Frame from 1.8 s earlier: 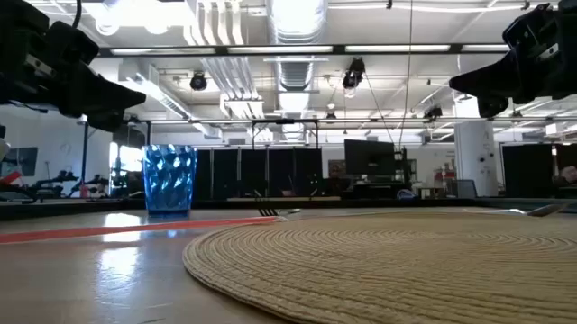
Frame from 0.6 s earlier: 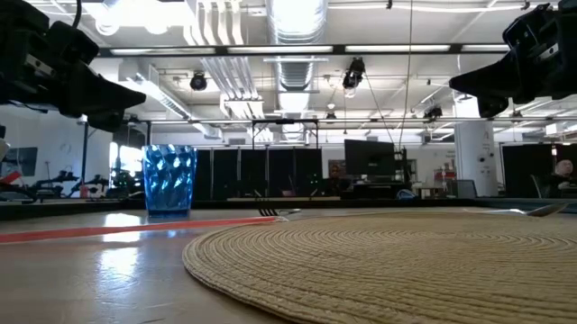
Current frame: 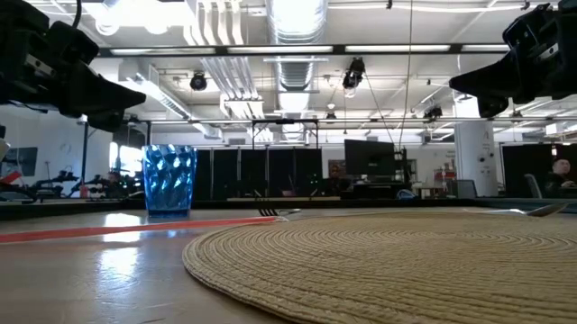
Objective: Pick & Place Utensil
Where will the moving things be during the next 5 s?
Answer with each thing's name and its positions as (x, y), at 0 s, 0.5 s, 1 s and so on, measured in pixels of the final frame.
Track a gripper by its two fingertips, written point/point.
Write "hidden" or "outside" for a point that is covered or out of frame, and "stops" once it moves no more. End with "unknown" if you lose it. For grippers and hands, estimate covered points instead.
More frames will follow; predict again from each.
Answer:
robot's left gripper: (140, 109)/(140, 109) (140, 109)/(140, 109) (140, 109)/(140, 109) (140, 109)/(140, 109) (142, 111)/(138, 107) (149, 84)/(137, 70) (143, 63)/(131, 48) (127, 46)/(113, 27) (64, 43)/(35, 16) (13, 55)/outside outside
robot's right gripper: (450, 84)/(450, 84) (450, 84)/(450, 84) (450, 84)/(450, 84) (450, 84)/(450, 84) (450, 84)/(450, 84) (450, 84)/(450, 84) (450, 82)/(450, 82) (446, 75)/(446, 75) (445, 74)/(445, 74) (446, 56)/(446, 56) (446, 60)/(446, 60)

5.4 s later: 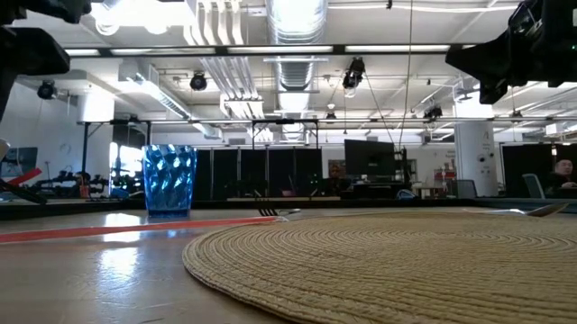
white bowl: (3, 150) (3, 150) (2, 148) (2, 145) (9, 115) (83, 45) (197, 22) (276, 4) (300, 2) (326, 7) (372, 29)
robot's left gripper: outside outside outside outside outside (120, 45)/(120, 45) (220, 27)/(220, 26) outside outside (304, 13)/(304, 13) (325, 51)/(325, 51)

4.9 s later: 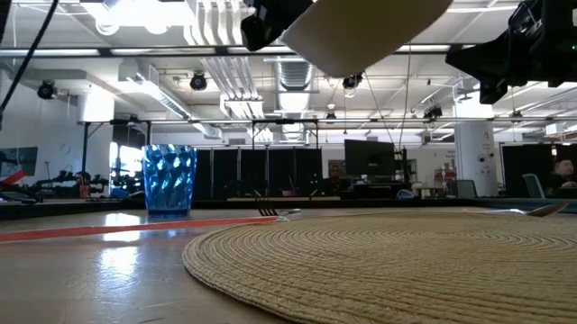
white bowl: (368, 24) (389, 53) (402, 108) (413, 161) (424, 177) (430, 184) stops
robot's left gripper: (322, 43)/(322, 42) (334, 79)/(334, 79) (332, 140)/(332, 140) (343, 170)/(343, 170) (349, 176)/(350, 175) (349, 177)/(356, 171) (342, 158)/(355, 143) (331, 83)/(339, 62) (284, 34)/(288, 16) (240, 48)/(240, 29) (224, 59)/(218, 42)
robot's right gripper: (446, 60)/(446, 60) (446, 60)/(446, 60) (444, 64)/(444, 64) (444, 63)/(444, 63) (444, 64)/(444, 64) (444, 64)/(444, 64) (444, 62)/(444, 62) (444, 60)/(444, 60) (445, 55)/(445, 55) (449, 29)/(449, 29) (433, 33)/(433, 33)

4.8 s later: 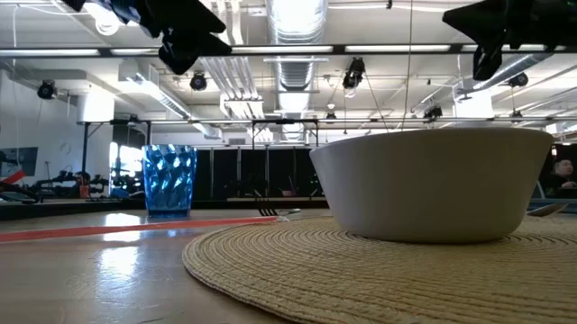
spoon with pink handle: (525, 211) (525, 211) (525, 211) (525, 211) (525, 211) (525, 211) (525, 211) (525, 211) (527, 210) (530, 207) (525, 191)
robot's left gripper: (228, 50)/(224, 31) (224, 67)/(217, 52) (224, 66)/(218, 50) (225, 64)/(218, 49) (225, 65)/(218, 49) (225, 65)/(218, 50) stops
robot's right gripper: (441, 20)/(441, 20) (437, 41)/(437, 41) (463, 63)/(463, 63) (477, 103)/(484, 105) (485, 144)/(494, 144) (488, 177)/(496, 177) (490, 200)/(499, 198) (488, 214)/(497, 212) (489, 214)/(494, 213) (492, 212)/(492, 212) (480, 195)/(481, 195)

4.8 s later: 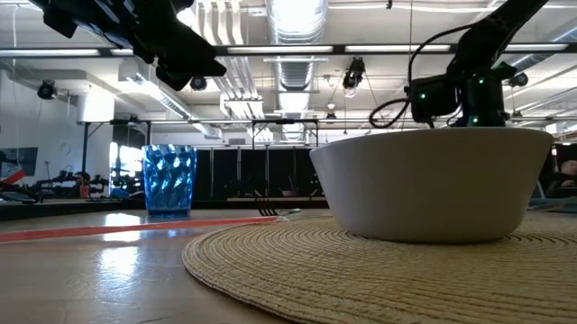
spoon with pink handle: (530, 202) (518, 174) (503, 146) (473, 109) (433, 70) (409, 59) (392, 82) (375, 120) (366, 149) (362, 168) (361, 177)
robot's right gripper: (488, 205)/(488, 205) (473, 175)/(473, 175) (457, 140)/(458, 141) (430, 101)/(430, 102) (397, 53)/(397, 54) (378, 30)/(378, 31) (354, 56)/(354, 57) (355, 103)/(355, 104) (354, 135)/(354, 135) (348, 161)/(348, 161) (347, 163)/(347, 163)

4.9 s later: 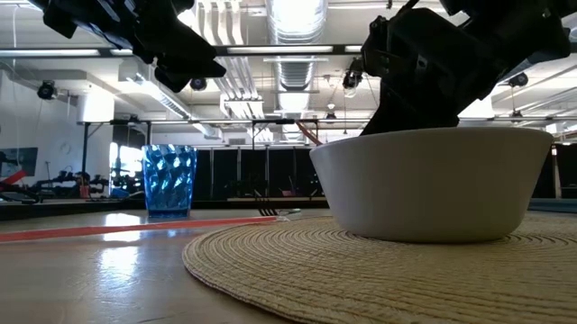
spoon with pink handle: (361, 176) (361, 177) (362, 178) (371, 187) stops
robot's left gripper: (223, 70)/(217, 54) (223, 70)/(216, 54) (223, 70)/(217, 55) (223, 70)/(216, 55) (222, 72)/(216, 57) (212, 81)/(208, 70) (187, 90)/(187, 89) (174, 91)/(175, 89) (172, 115)/(172, 113) (173, 138)/(173, 137) (173, 142)/(174, 142)
robot's right gripper: (347, 163)/(348, 163) (353, 170)/(353, 170) (352, 168)/(352, 169) (352, 165)/(354, 171) (365, 116)/(365, 129) (380, 51)/(377, 64) (397, 24)/(393, 36) (397, 27)/(392, 42) stops

